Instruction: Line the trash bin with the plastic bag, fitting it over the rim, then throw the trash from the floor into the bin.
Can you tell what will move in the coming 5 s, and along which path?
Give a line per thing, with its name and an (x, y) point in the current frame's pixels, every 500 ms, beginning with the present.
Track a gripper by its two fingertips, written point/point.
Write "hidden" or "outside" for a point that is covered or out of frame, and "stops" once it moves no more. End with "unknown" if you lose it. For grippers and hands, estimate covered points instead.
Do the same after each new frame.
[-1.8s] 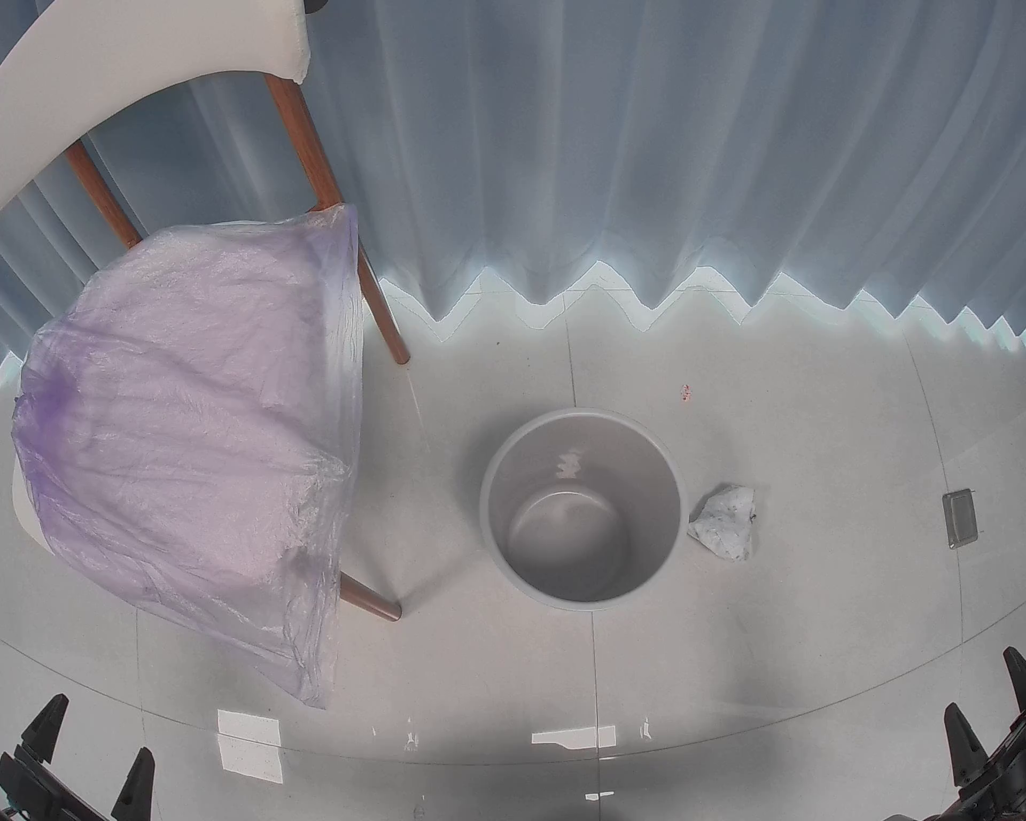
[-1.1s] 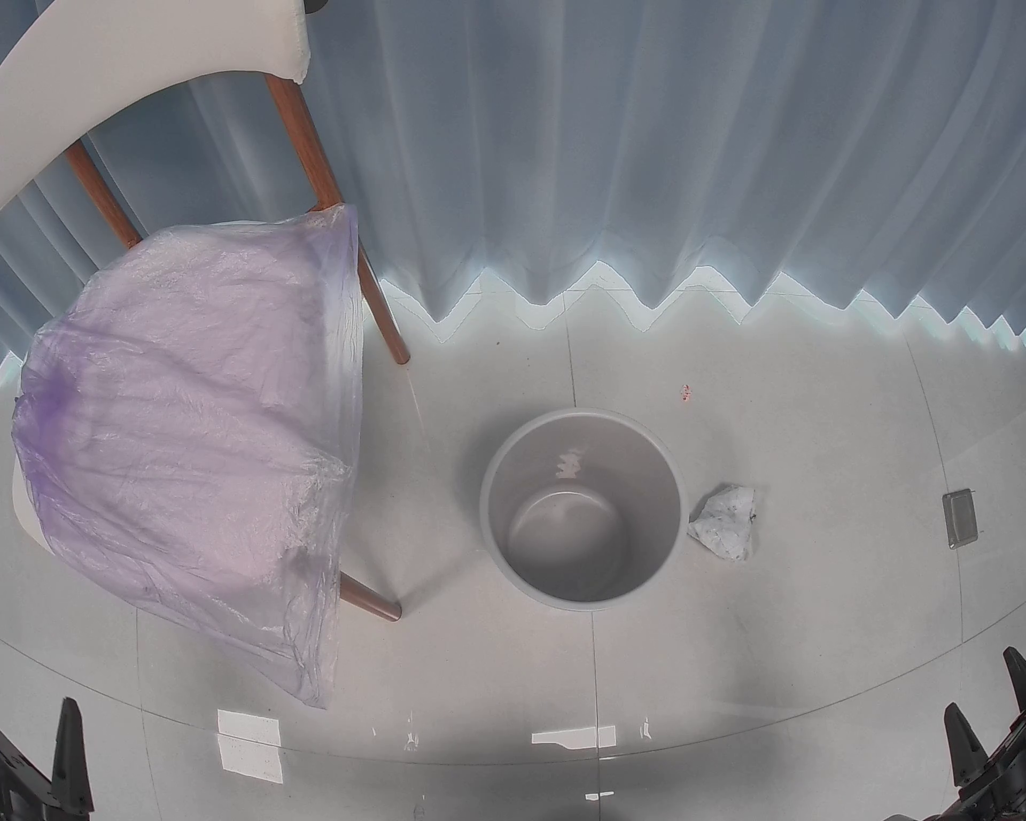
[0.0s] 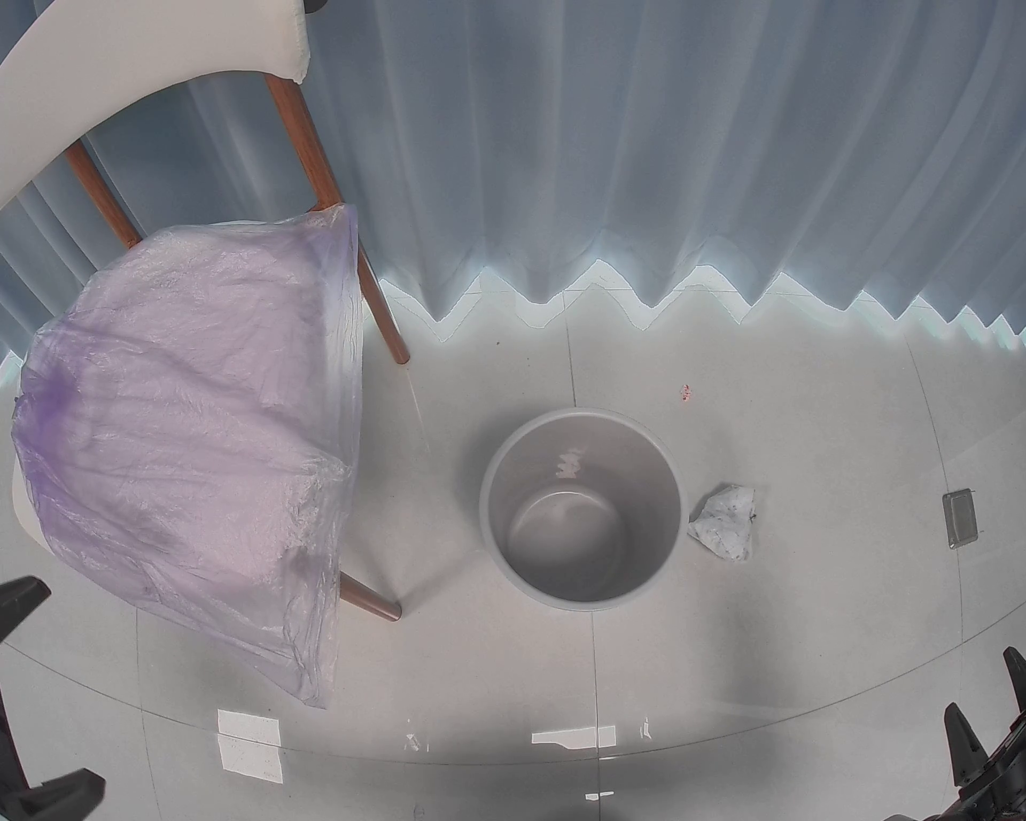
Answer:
robot's left gripper: (41, 587)/(91, 773) (116, 537)/(121, 743) (271, 450)/(315, 640) (281, 366)/(388, 481) (280, 277)/(354, 401) (300, 293)/(393, 391) (329, 354)/(385, 455) (313, 367)/(357, 459) (302, 342)/(345, 433) (314, 378)/(321, 392) (293, 359)/(296, 364)

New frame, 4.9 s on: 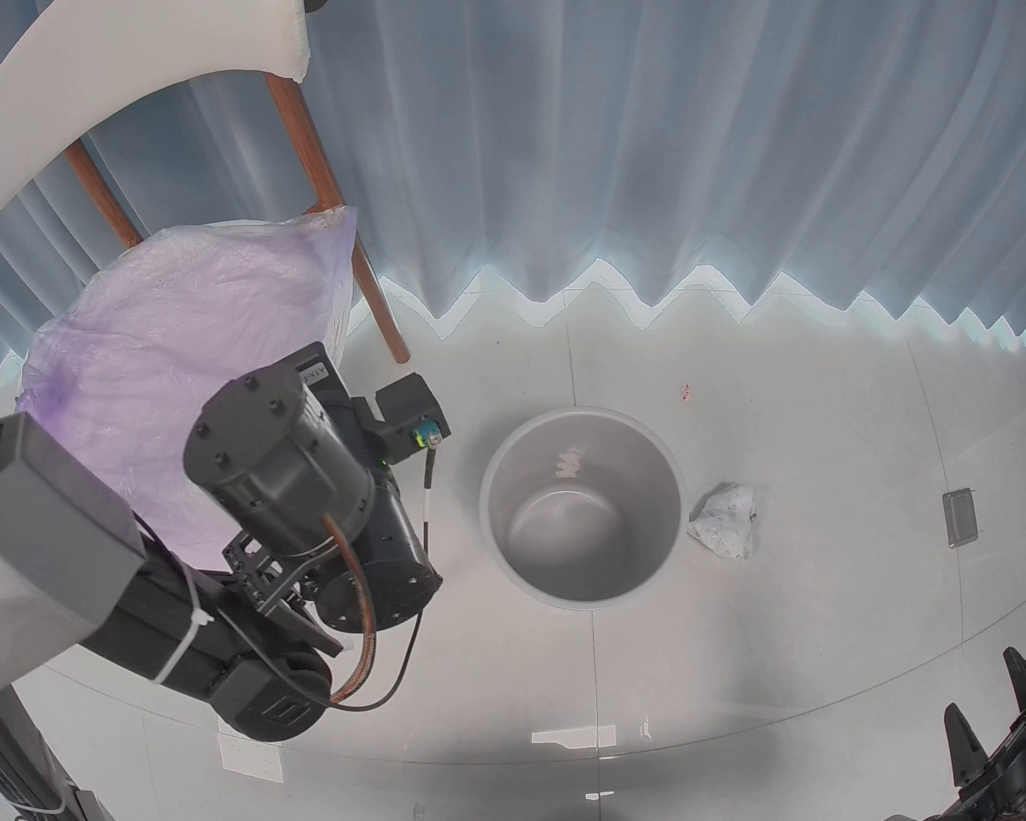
purple plastic bag: (200, 431) (198, 419) (196, 407) (196, 433) (229, 447) (251, 451) (239, 449) (216, 447) (202, 448) (203, 456) (210, 458)
robot's left gripper: (304, 365)/(307, 370) (238, 306)/(242, 311) (226, 281)/(232, 287) (229, 333)/(234, 339) (277, 333)/(283, 339) (319, 335)/(324, 342) (246, 344)/(252, 351) (153, 400)/(158, 406) (149, 471)/(153, 477) (208, 511)/(212, 517) (255, 479)/(259, 485)

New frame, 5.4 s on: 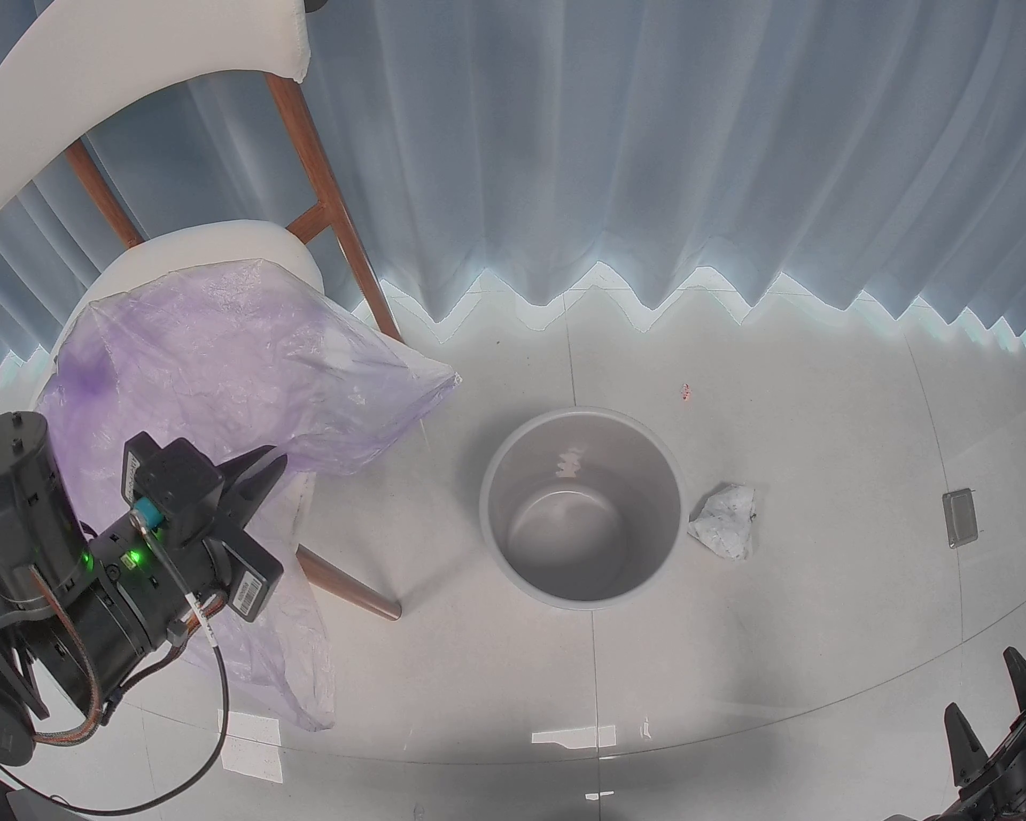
purple plastic bag: (220, 446) (259, 460) (276, 473) (278, 486) (280, 499) (283, 491) (294, 469) (405, 486) (541, 513) (640, 515) (686, 481)
robot's left gripper: (277, 457)/(282, 462) (348, 482)/(355, 487) (330, 533)/(336, 539) (250, 562)/(255, 570) (226, 640)/(228, 650) (178, 533)/(177, 543) (199, 579)/(196, 590) (300, 482)/(298, 493) (668, 484)/(675, 497) (869, 334)/(877, 339) (775, 349)/(781, 354)

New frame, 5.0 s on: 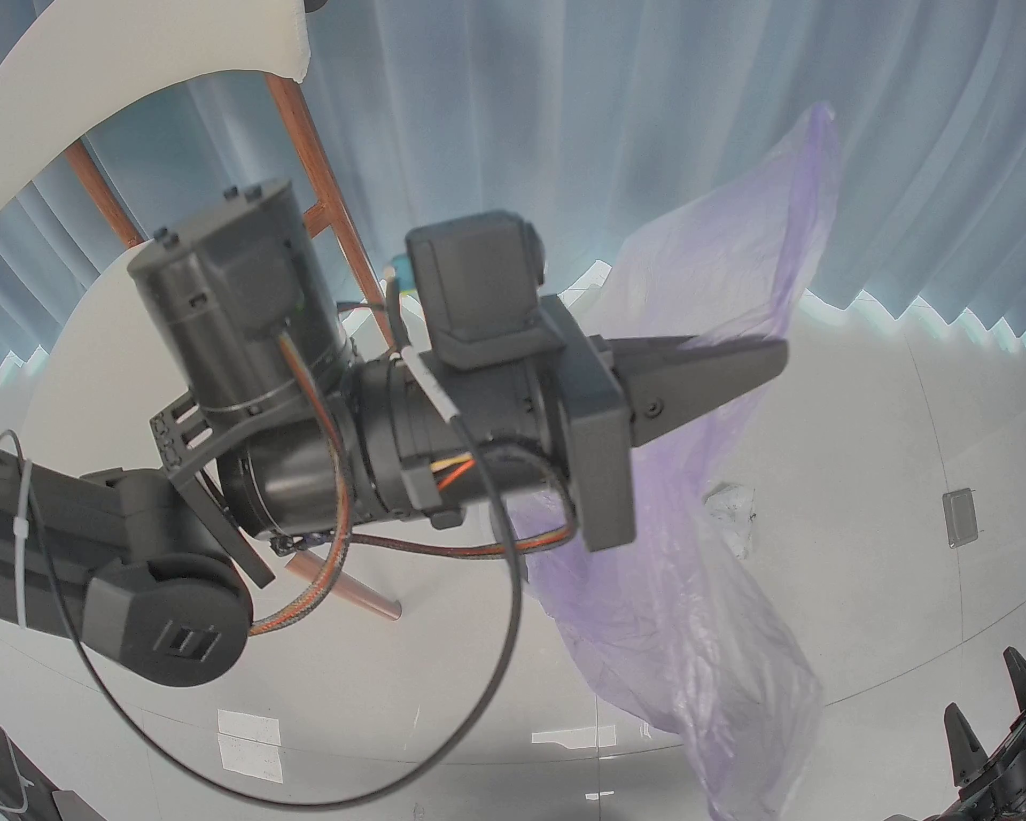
purple plastic bag: (686, 481) (648, 496) (610, 511) (579, 513) (564, 536) (539, 589) (505, 615) (450, 606) (437, 598) (457, 598) (468, 594)
robot's left gripper: (775, 349)/(781, 354) (667, 394)/(671, 398) (546, 455)/(549, 458) (534, 440)/(537, 442) (531, 436)/(535, 438) (538, 454)/(542, 457) (550, 451)/(555, 454) (534, 449)/(538, 452) (515, 463)/(519, 466) (511, 491)/(515, 495) (455, 433)/(460, 435)

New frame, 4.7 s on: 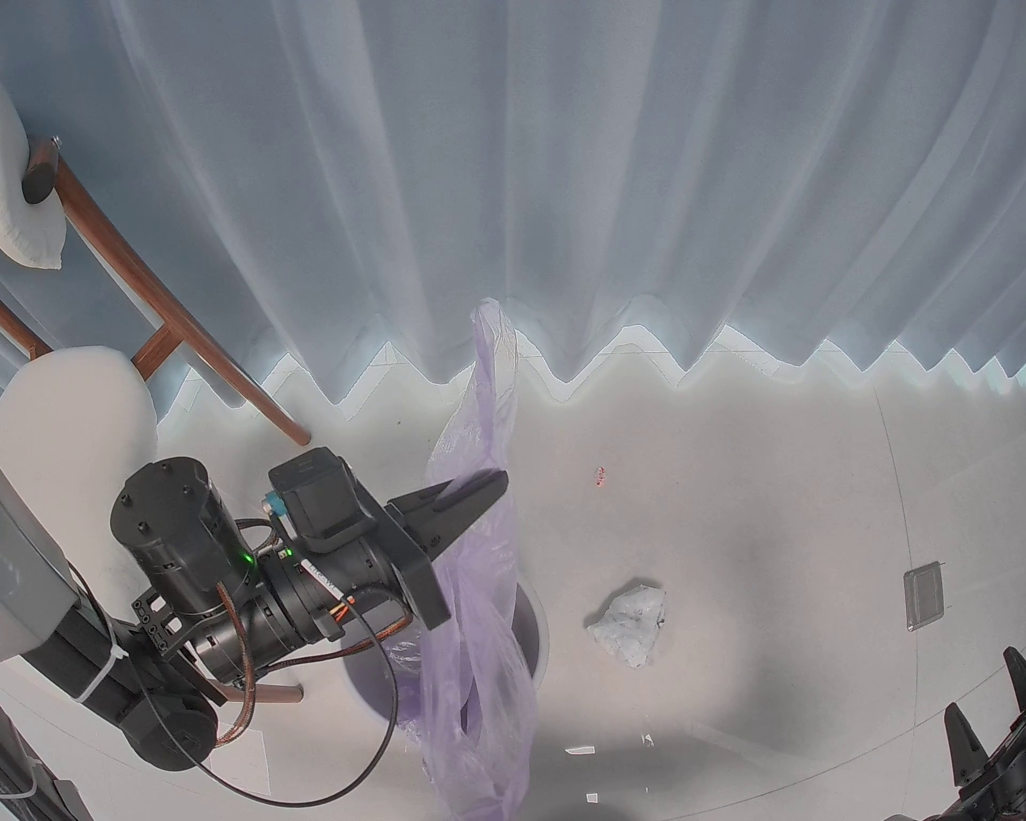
purple plastic bag: (465, 600) (470, 591) (473, 584) (474, 582) (473, 580) (472, 578) (473, 579) (477, 578) (484, 577) (500, 561) (489, 537)
robot's left gripper: (498, 477)/(502, 480) (466, 437)/(471, 439) (459, 419)/(464, 421) (462, 423)/(467, 425) (457, 419)/(462, 421) (451, 410)/(457, 412) (452, 414)/(457, 415) (451, 408)/(457, 409) (452, 405)/(458, 406) (453, 403)/(458, 405) (450, 395)/(456, 396)
robot's right gripper: (948, 711)/(1002, 658) (948, 712)/(1002, 658) (978, 686)/(1024, 636) (984, 639)/(987, 593) (869, 730)/(869, 662) outside/(737, 811) outside outside outside (419, 727)/(421, 725) (377, 613)/(381, 611)

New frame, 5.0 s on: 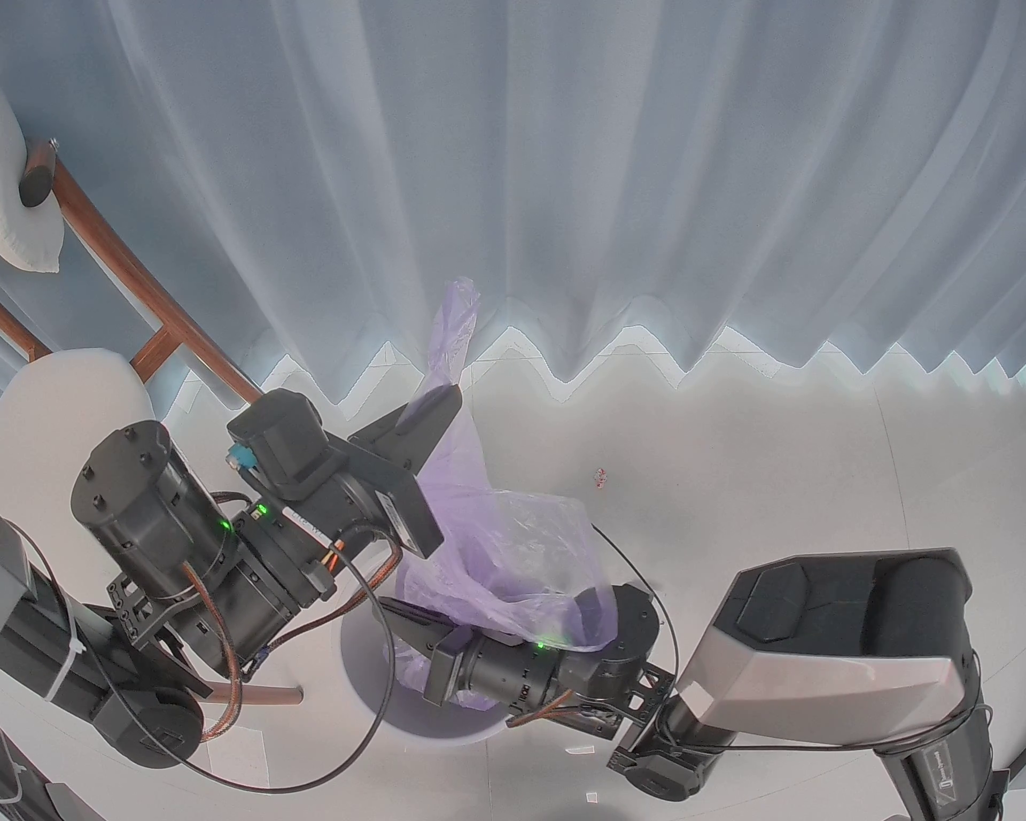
purple plastic bag: (489, 537) (467, 537) (459, 553) (450, 570) (451, 584) (456, 606) (467, 619) (481, 627) (474, 647) (454, 655) (470, 645)
robot's left gripper: (450, 395)/(456, 396) (454, 435)/(459, 437) (447, 503)/(452, 506) (430, 511)/(435, 514) (428, 527)/(432, 529) (443, 597)/(448, 601) (462, 680)/(466, 685) (468, 707)/(471, 712) (459, 680)/(462, 685) (442, 653)/(446, 657) (438, 663)/(442, 668)
robot's right gripper: (377, 613)/(381, 611) (368, 571)/(372, 569) (367, 628)/(371, 626) (409, 757)/(412, 754) (531, 789)/(534, 786) (572, 562)/(575, 561) (515, 487)/(518, 486) (467, 538)/(469, 536) (438, 650)/(440, 647) (427, 697)/(430, 693) (519, 725)/(521, 721)

